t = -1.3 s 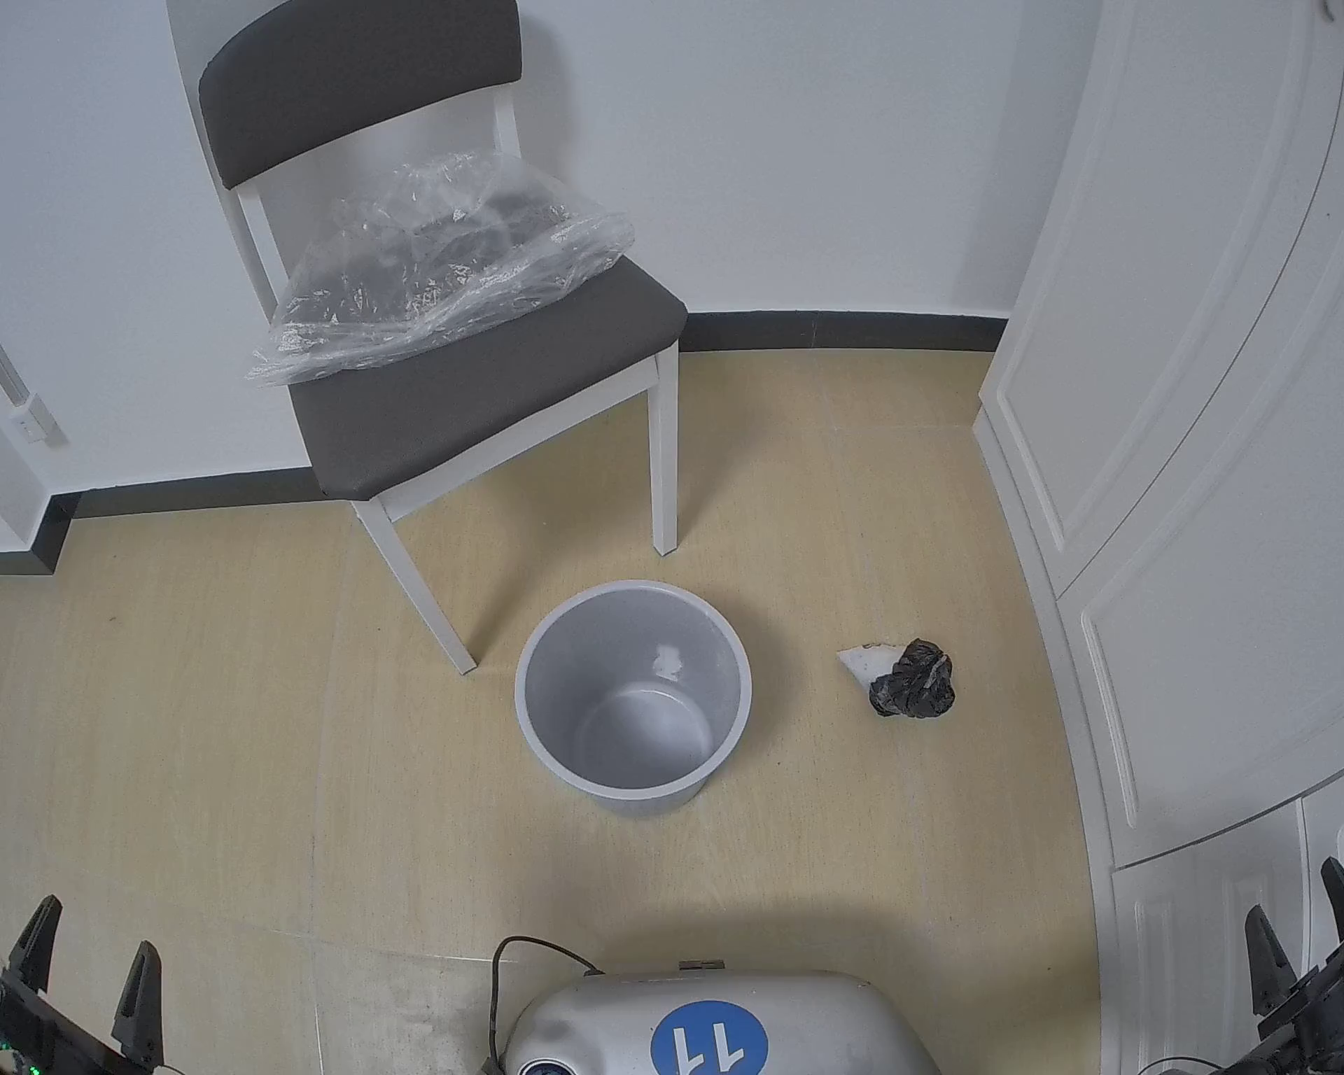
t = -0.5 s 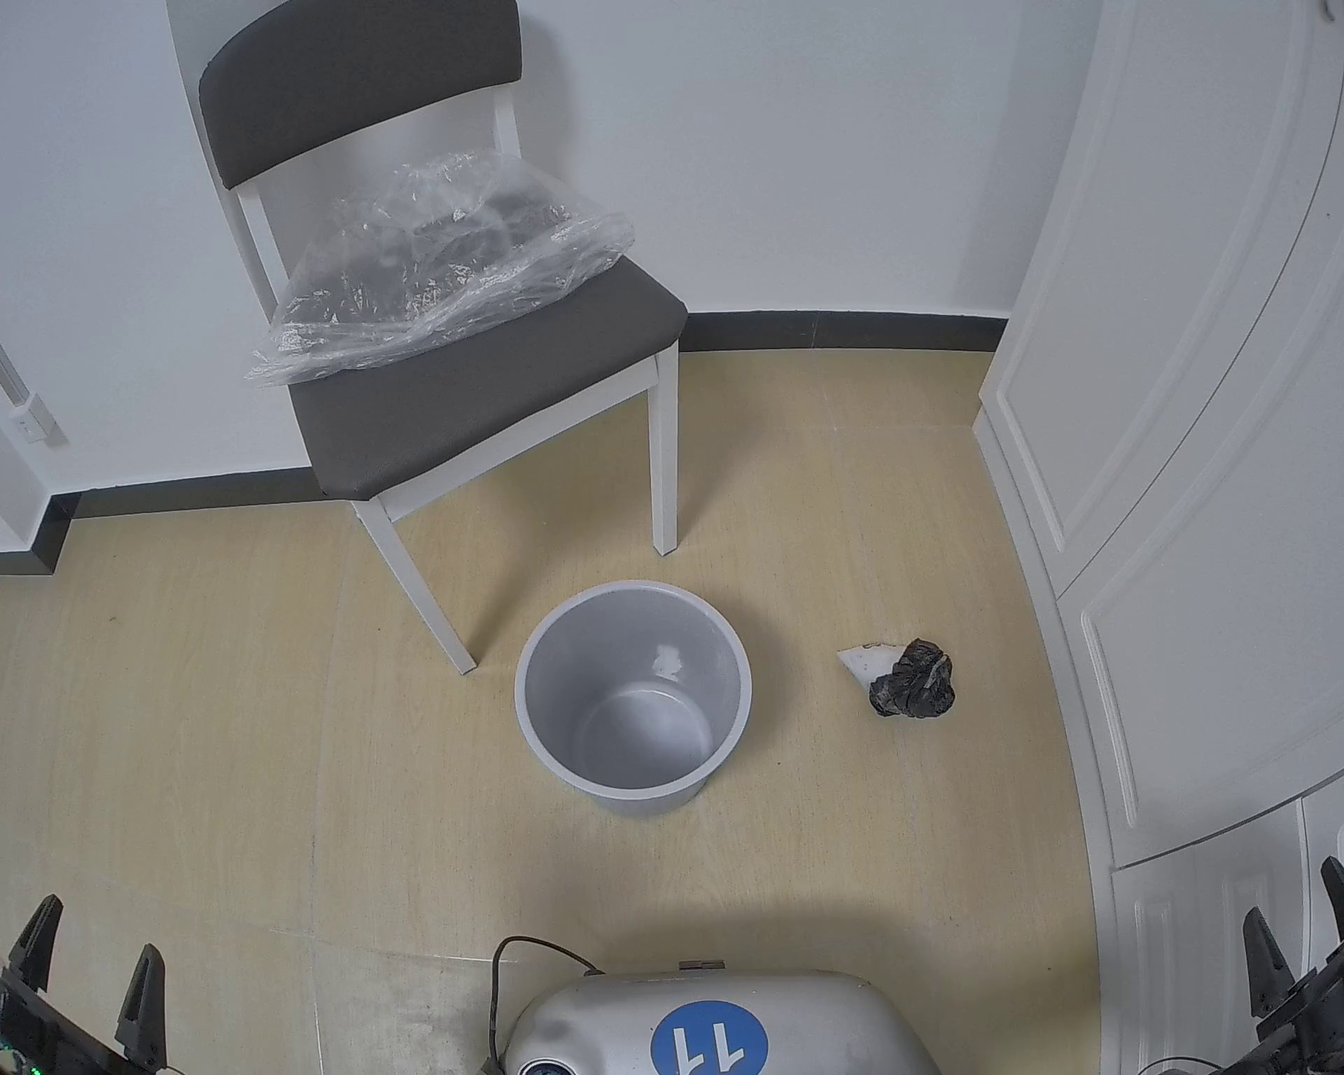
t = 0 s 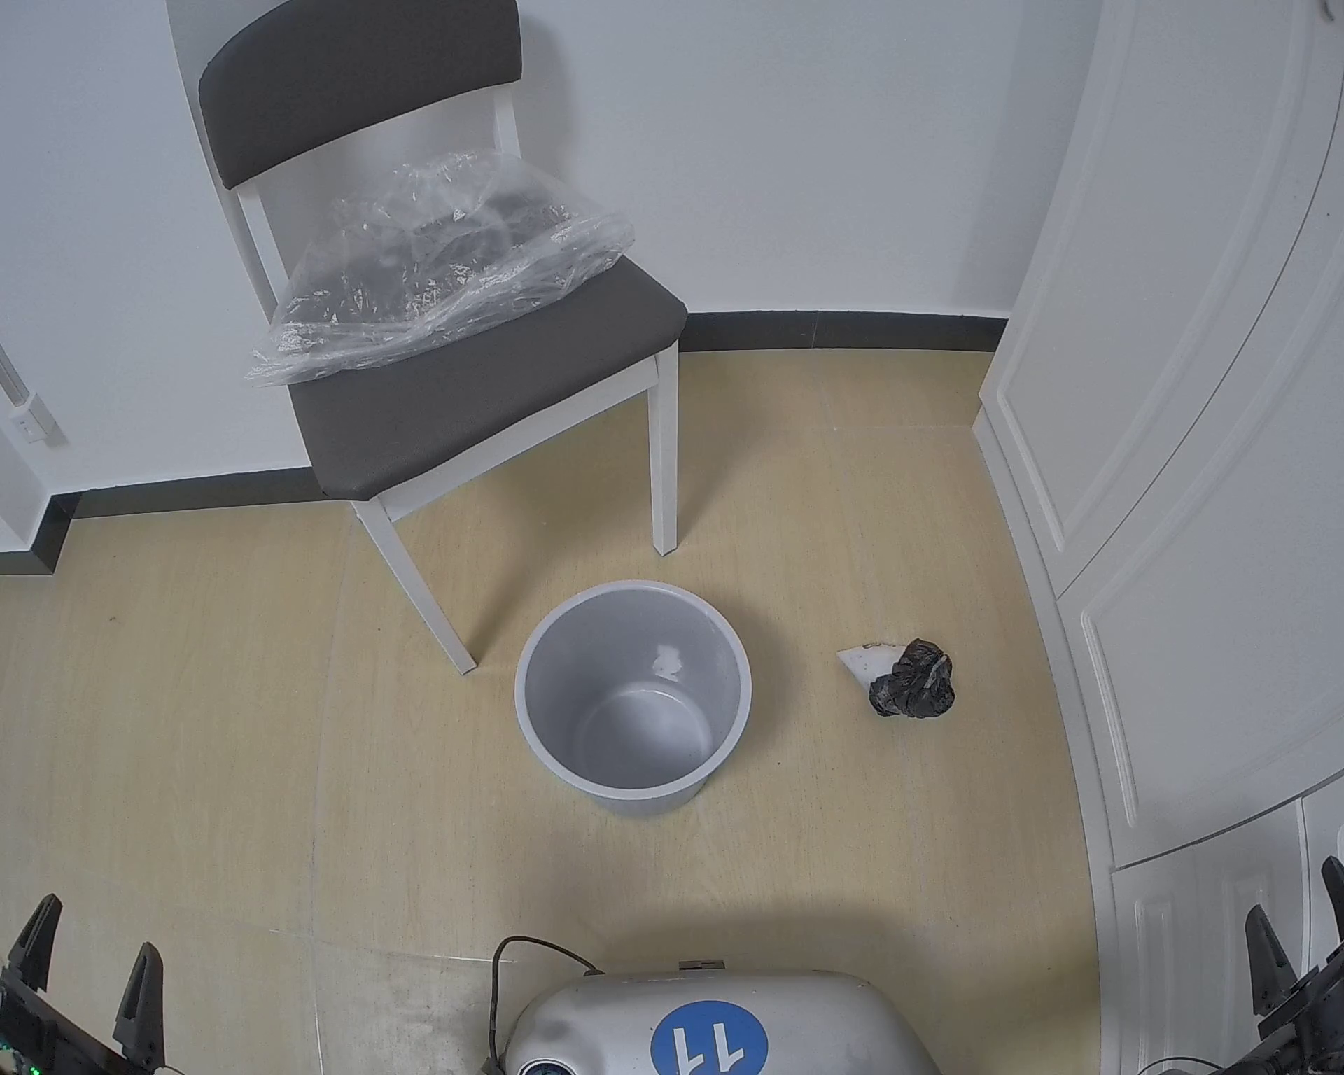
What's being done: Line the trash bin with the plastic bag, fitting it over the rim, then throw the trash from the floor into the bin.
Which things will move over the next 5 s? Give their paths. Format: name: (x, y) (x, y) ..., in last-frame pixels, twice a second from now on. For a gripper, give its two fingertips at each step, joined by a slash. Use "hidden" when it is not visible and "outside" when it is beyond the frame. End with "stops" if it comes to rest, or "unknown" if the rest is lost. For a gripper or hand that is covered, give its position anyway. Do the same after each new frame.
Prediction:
robot's left gripper: (59, 900)/(153, 948) outside outside/(96, 601) (96, 442)/(187, 499) (153, 392)/(233, 440) (188, 359)/(267, 397) (193, 334)/(270, 362) (210, 307)/(292, 325) (224, 350)/(307, 374) (219, 336)/(301, 360) (224, 320)/(305, 341)
robot's right gripper: (1256, 910)/(1326, 864) outside outside (1319, 523)/outside (1300, 497)/(1339, 492) (1273, 469)/(1317, 472) (1284, 438)/(1324, 450) (1290, 423)/(1328, 438) (1283, 432)/(1323, 445) (1279, 437)/(1320, 450) (1273, 437)/(1315, 450)

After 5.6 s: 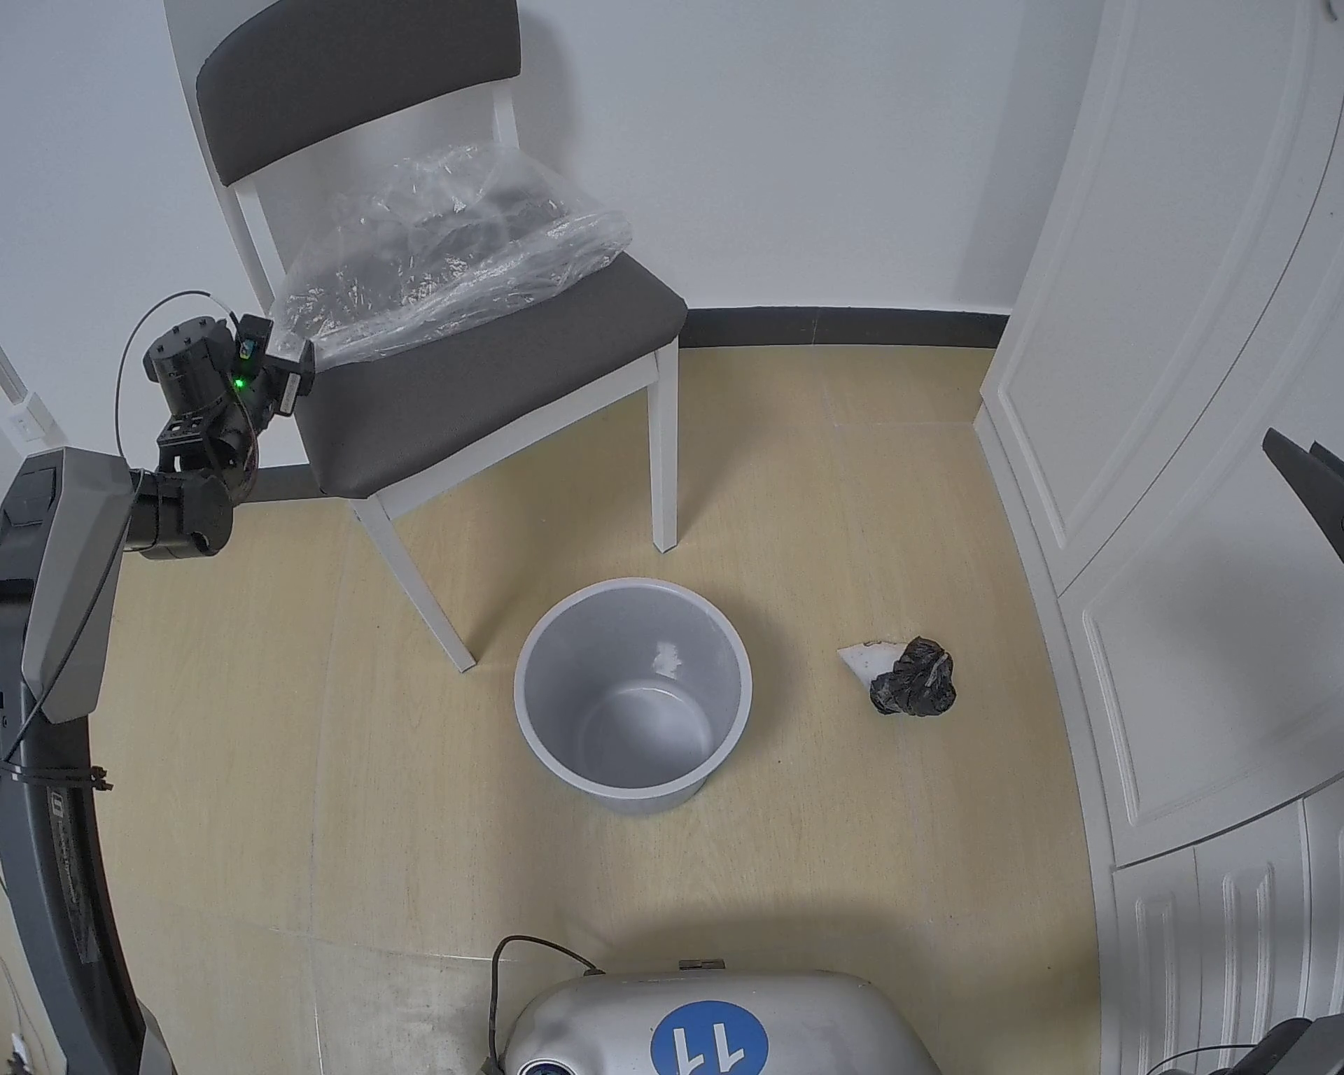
robot's left gripper: (224, 332)/(304, 352) (209, 357)/(289, 380) (171, 374)/(247, 404) (172, 363)/(245, 398) (184, 366)/(254, 404) (195, 333)/(268, 364) (233, 312)/(310, 341) (268, 319)/(340, 347) (306, 326)/(310, 327) (311, 255)/(316, 256) (307, 207)/(312, 208)
robot's right gripper: (1270, 440)/(1312, 452) (1267, 447)/(1310, 458) (1265, 451)/(1309, 461) (1264, 453)/(1308, 462) (1260, 454)/(1304, 464) (1253, 457)/(1300, 466) (1250, 458)/(1297, 467) (1247, 458)/(1295, 467) (1248, 455)/(1295, 465) (1241, 424)/(1286, 444) (1191, 459)/(1232, 463)

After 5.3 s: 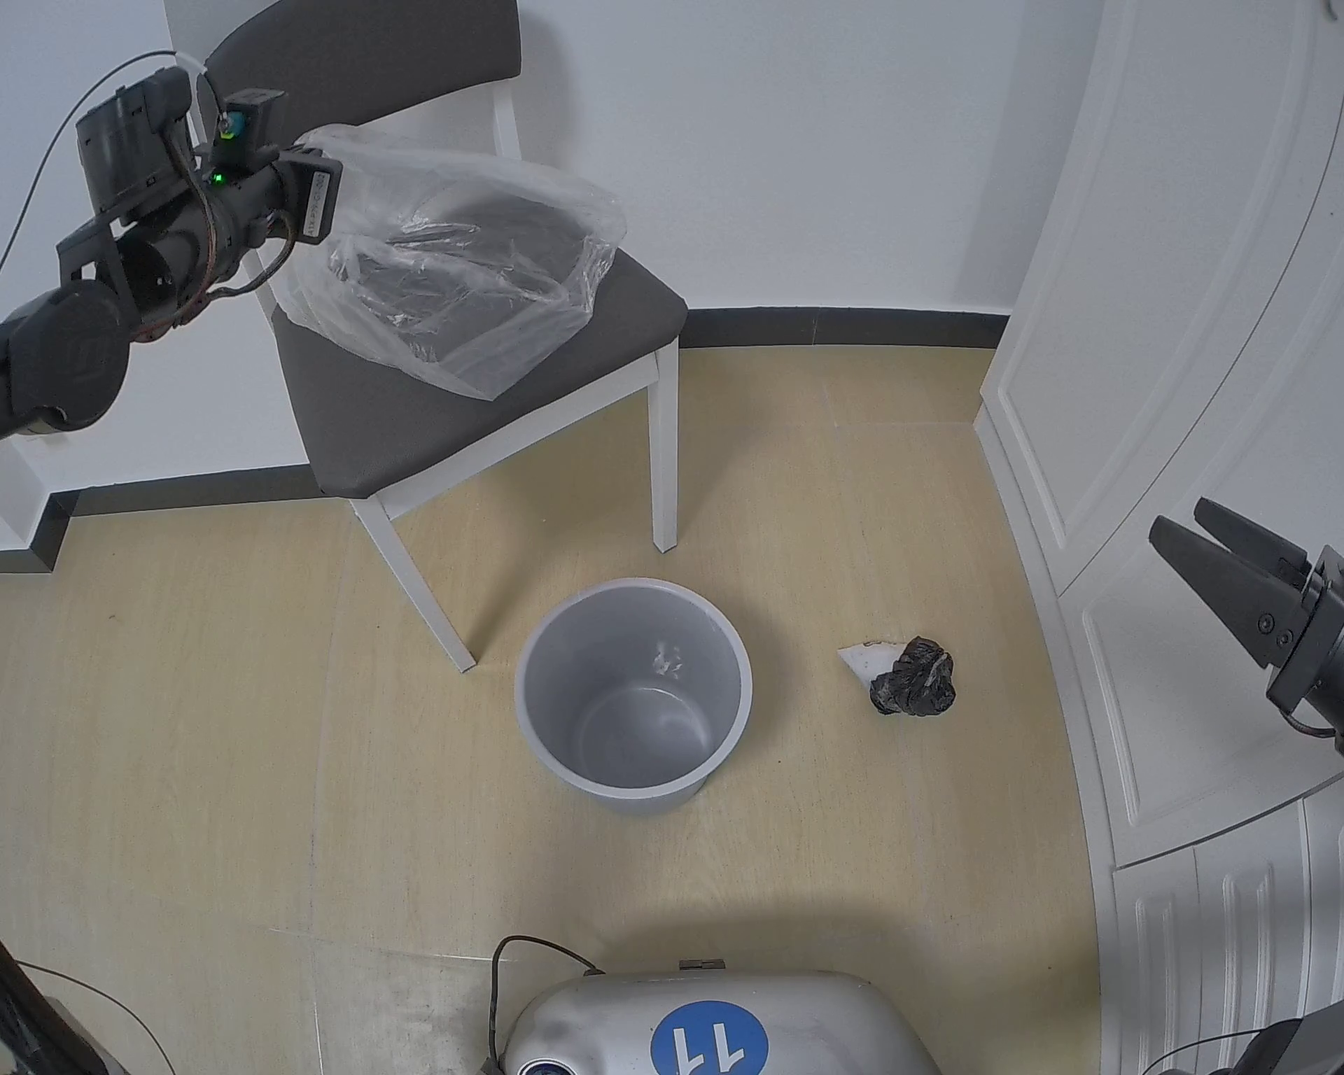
clear plastic bag: (443, 258) (445, 237) (540, 255) (698, 291) (785, 303) (747, 295) (687, 308) (650, 319) (648, 320) (660, 318) (666, 317)
robot's left gripper: (317, 152)/(323, 153) outside outside outside outside outside outside outside outside outside outside
robot's right gripper: (1158, 530)/(1199, 510) (1102, 587)/(1152, 554) (1052, 613)/(1110, 584) (1058, 535)/(1121, 544) (1044, 534)/(1114, 547) (998, 551)/(1070, 576) (910, 518)/(969, 574) (873, 554)/(938, 604) (865, 567)/(930, 615) (828, 605)/(899, 645) (836, 551)/(900, 603)

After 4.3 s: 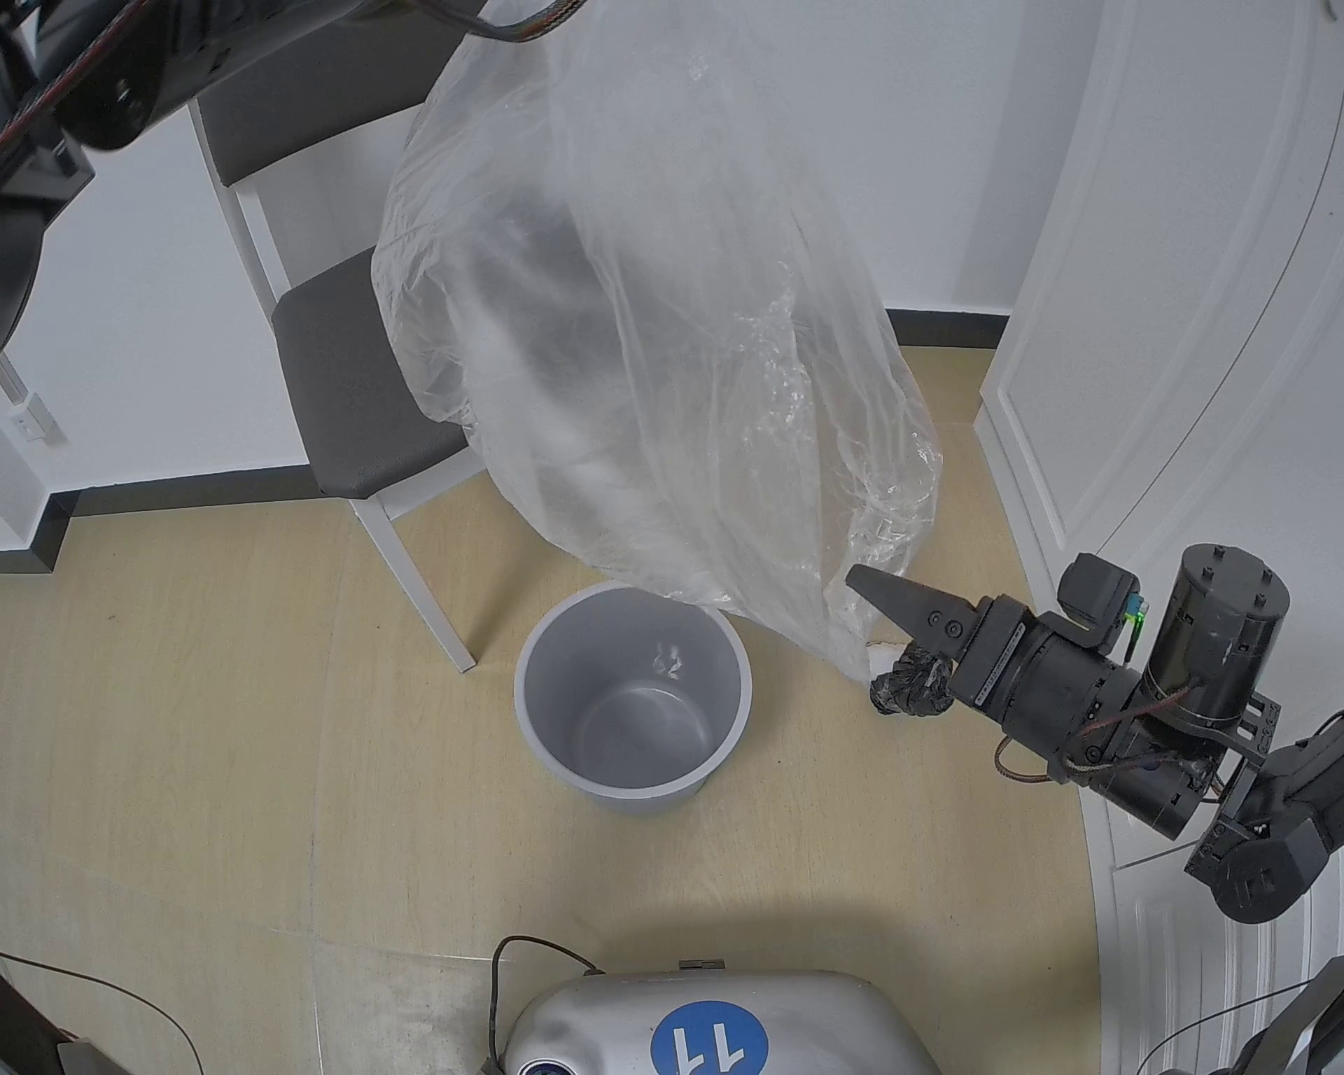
clear plastic bag: (657, 319) (663, 318) (669, 316) (675, 316) (671, 326) (644, 385) (602, 533) (547, 658) (535, 692) (538, 710) (554, 745)
robot's left gripper: outside outside outside outside outside (415, 7)/(425, 5) (275, 377)/(282, 377) (153, 598)/(159, 598) (144, 637)/(149, 638) (156, 678)/(162, 679) (169, 718)/(175, 720)
robot's right gripper: (854, 580)/(921, 625) (824, 589)/(893, 634) (824, 563)/(890, 612) (863, 583)/(868, 587) (871, 579)/(874, 581) (885, 567)/(889, 570) (870, 580)/(874, 582) (857, 592)/(862, 594) (874, 611)/(879, 612) (899, 654)/(905, 654) (912, 697)/(917, 695)

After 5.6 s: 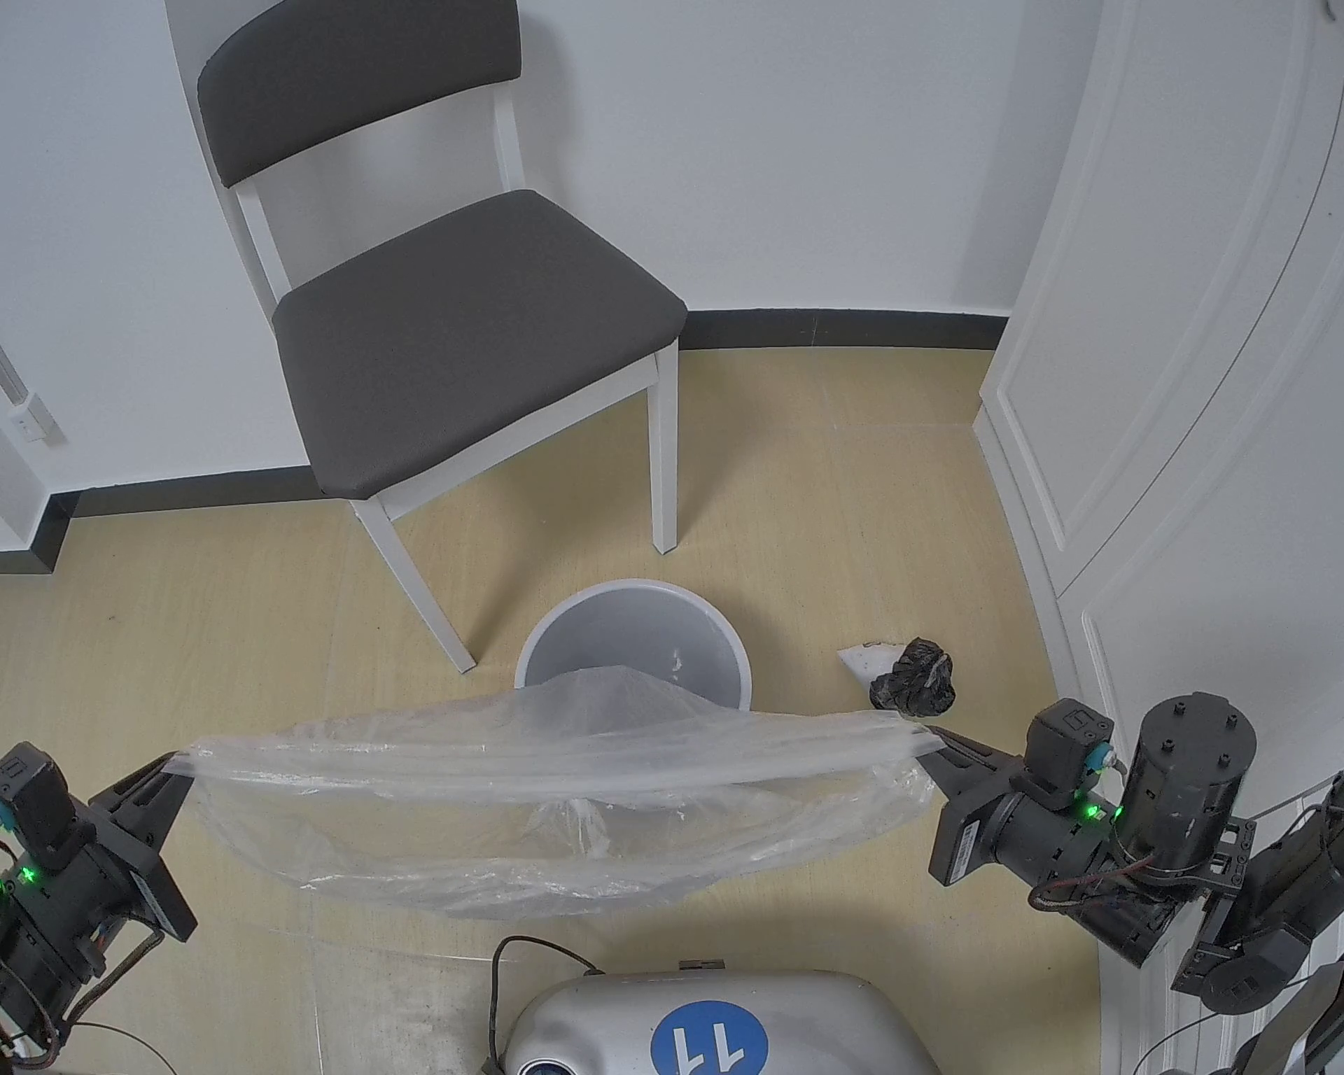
clear plastic bag: (563, 792) (568, 778) (574, 765) (580, 752) (649, 779) (664, 764) (653, 737) (658, 726) (664, 714) (670, 703) (683, 693)
robot's left gripper: (184, 762)/(190, 765) (214, 748)/(220, 752) (308, 662)/(314, 666) (398, 654)/(405, 658) (509, 692)/(516, 694) (552, 642)/(559, 642) (554, 635)/(560, 635) (555, 630)/(561, 628) (555, 625)/(561, 622) (536, 592)/(540, 588) (596, 588)/(601, 585)
robot's right gripper: (918, 739)/(923, 736) (922, 713)/(927, 710) (804, 665)/(811, 661) (727, 706)/(734, 701) (712, 676)/(720, 671) (710, 645)/(717, 641) (689, 625)/(697, 621) (678, 642)/(684, 639) (712, 622)/(718, 621) (802, 576)/(807, 576) (826, 552)/(831, 552)

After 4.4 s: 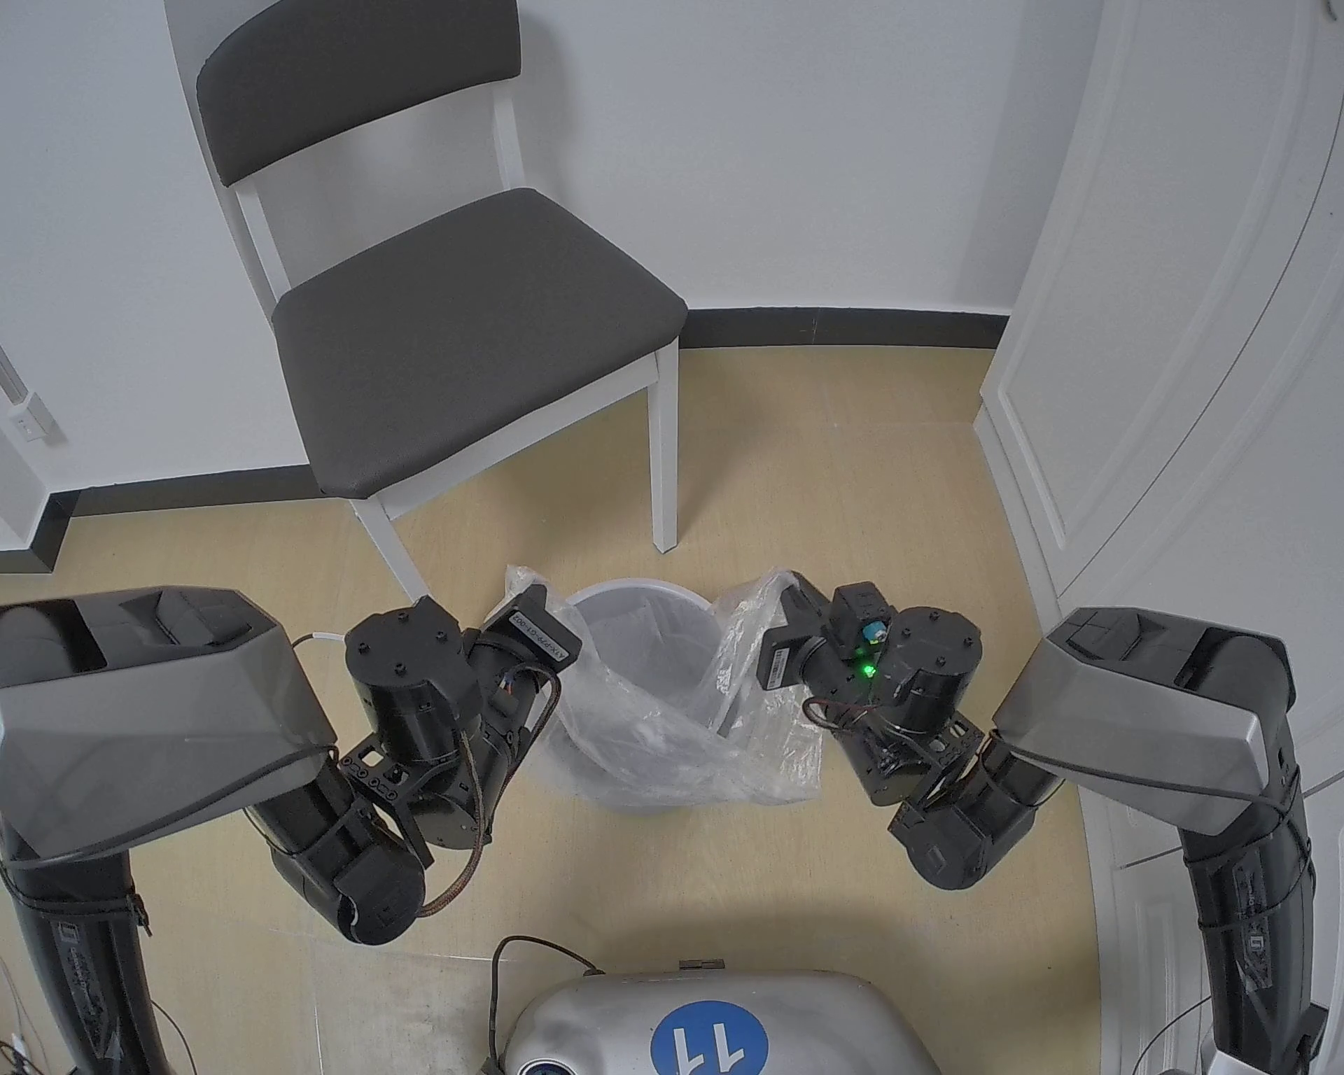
clear plastic bag: (668, 705) (680, 695) (692, 684) (681, 685) (655, 692) (628, 699) (633, 694) (638, 688) (650, 696) (662, 718) (655, 720)
robot's left gripper: (535, 595)/(540, 592) (580, 585)/(584, 582) (618, 583)/(622, 580) (582, 568)/(586, 565) (557, 569)/(562, 567) (523, 546)/(527, 545) (511, 530)/(515, 528) (501, 546)/(505, 544) (507, 585)/(511, 584) (548, 595)/(552, 594) (531, 609)/(535, 608)
robot's right gripper: (785, 581)/(790, 580) (823, 559)/(828, 558) (814, 547)/(820, 546) (741, 593)/(747, 592) (739, 609)/(745, 607) (746, 620)/(752, 619) (754, 618)/(759, 617) (783, 615)/(788, 614) (827, 668)/(832, 667) (831, 683)/(836, 681) (810, 689)/(815, 687)

